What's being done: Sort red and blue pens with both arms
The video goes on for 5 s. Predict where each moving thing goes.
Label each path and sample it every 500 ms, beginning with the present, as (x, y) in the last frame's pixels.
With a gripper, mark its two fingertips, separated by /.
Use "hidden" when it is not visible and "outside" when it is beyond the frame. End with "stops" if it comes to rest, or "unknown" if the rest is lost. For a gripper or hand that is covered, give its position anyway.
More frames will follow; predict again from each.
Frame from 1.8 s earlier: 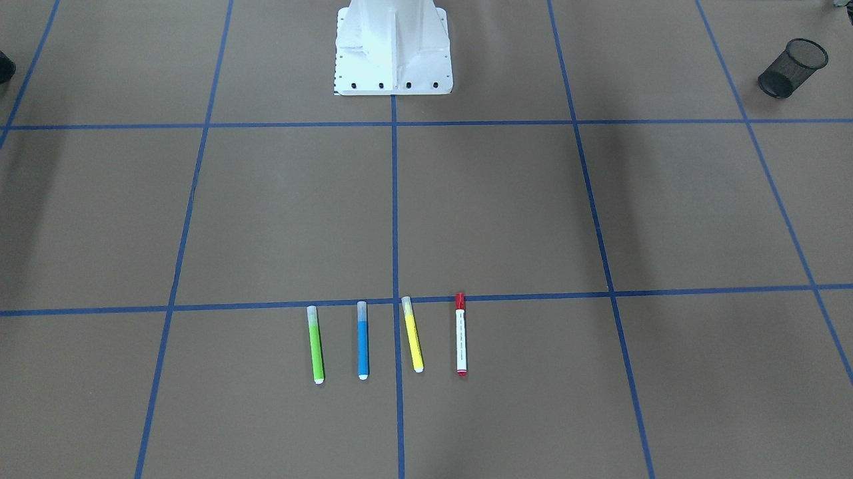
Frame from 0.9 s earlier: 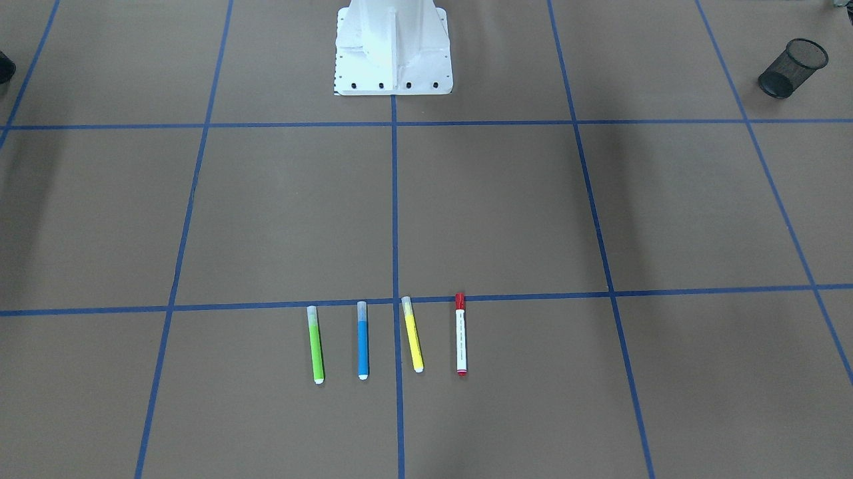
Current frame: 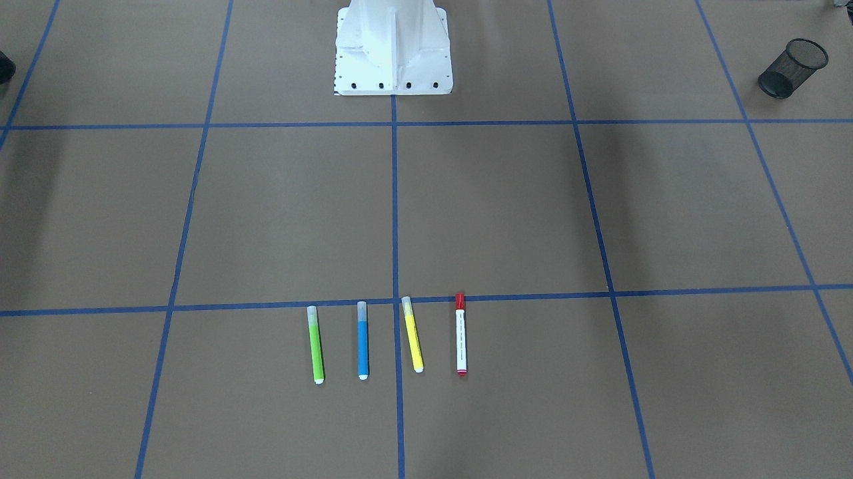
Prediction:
robot's left gripper: outside outside outside/(832, 188) (790, 259)/(742, 245) (723, 298)/(674, 283) (608, 308)/(557, 300) (510, 305)/(459, 303) (478, 311)/(431, 310) (469, 311)/(429, 311) (464, 308)/(429, 308) (460, 308)/(435, 308)
robot's right gripper: outside outside outside outside outside (53, 255)/outside (147, 278)/(88, 288) (177, 279)/(119, 288) stops

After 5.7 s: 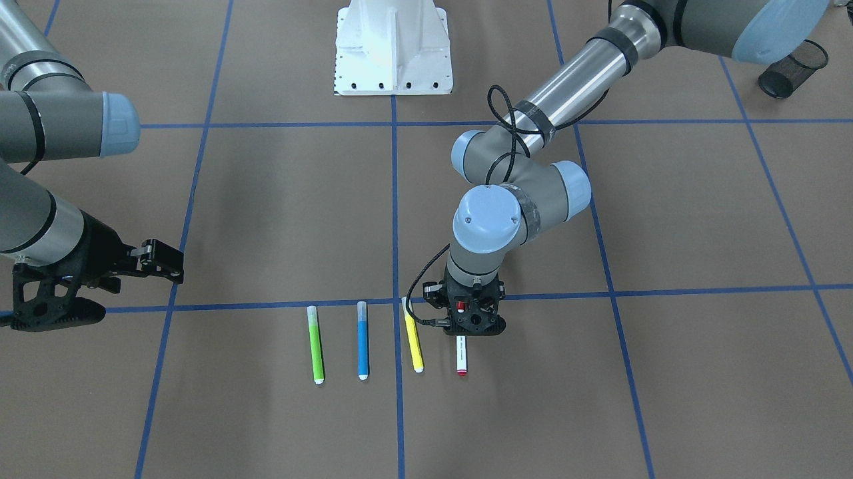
red and white pen: (461, 334) (486, 347) (511, 360) (533, 370) (547, 370) (560, 349) (573, 327) (586, 304) (590, 297) (594, 291) (605, 278)
robot's left gripper: (460, 309)/(443, 309) (453, 310)/(445, 310) (475, 322)/(466, 322) (526, 337)/(517, 338) (536, 335)/(527, 337) (553, 316)/(544, 317) (569, 280)/(560, 281) (576, 273)/(567, 274) (583, 265)/(574, 265) (584, 261)/(575, 262) (591, 251)/(582, 251)
robot's right gripper: (180, 278)/(122, 288) (180, 278)/(122, 288) (193, 277)/(135, 287) (294, 285)/(237, 290) (365, 318)/(314, 320) (382, 323)/(335, 326) (385, 319)/(340, 323) (378, 318)/(340, 320) (374, 317)/(344, 319) (364, 318)/(355, 319) (370, 313)/(360, 314)

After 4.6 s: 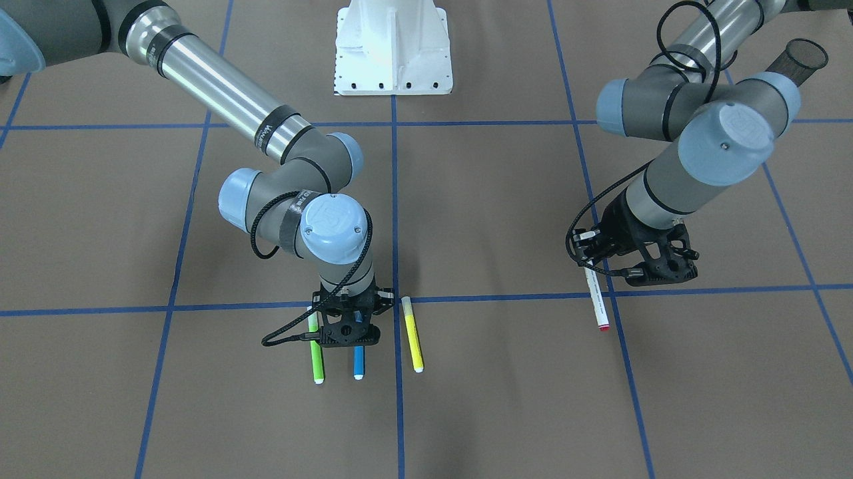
red and white pen: (594, 290) (608, 275) (692, 246) (781, 217) hidden hidden hidden hidden (846, 18) (826, 15) (818, 22)
blue pen: (359, 339) (357, 332) (244, 318) (123, 305) hidden hidden hidden hidden hidden hidden hidden
robot's left gripper: (584, 260)/(575, 260) (595, 247)/(587, 248) (660, 214)/(650, 213) (773, 188)/(763, 187) outside outside outside (850, 9)/(844, 12) outside outside (799, 3)/(797, 7)
robot's right gripper: (364, 318)/(356, 318) (367, 307)/(357, 308) (278, 275)/(267, 276) (124, 270)/(112, 273) outside outside outside outside outside stops

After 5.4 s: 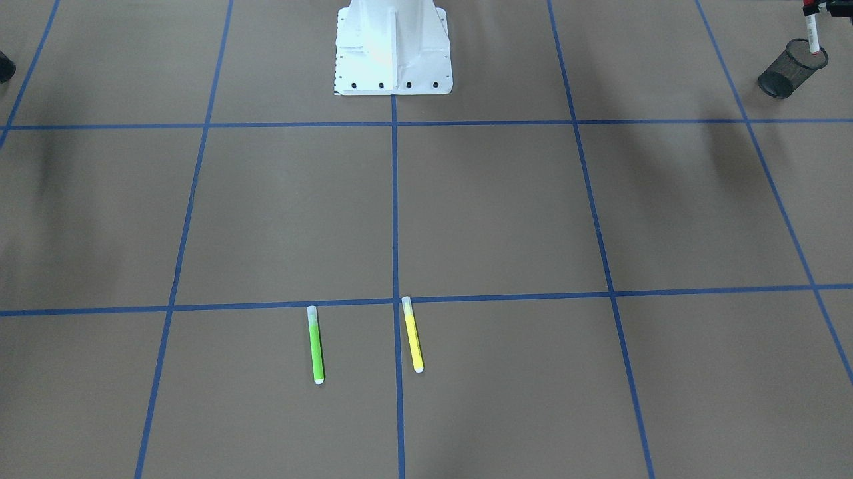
red and white pen: (812, 28) (802, 43) (793, 57) stops
robot's left gripper: (795, 8)/(794, 13) (795, 9)/(793, 20) (821, 14)/(816, 37) outside/(851, 65) outside outside outside outside outside outside outside

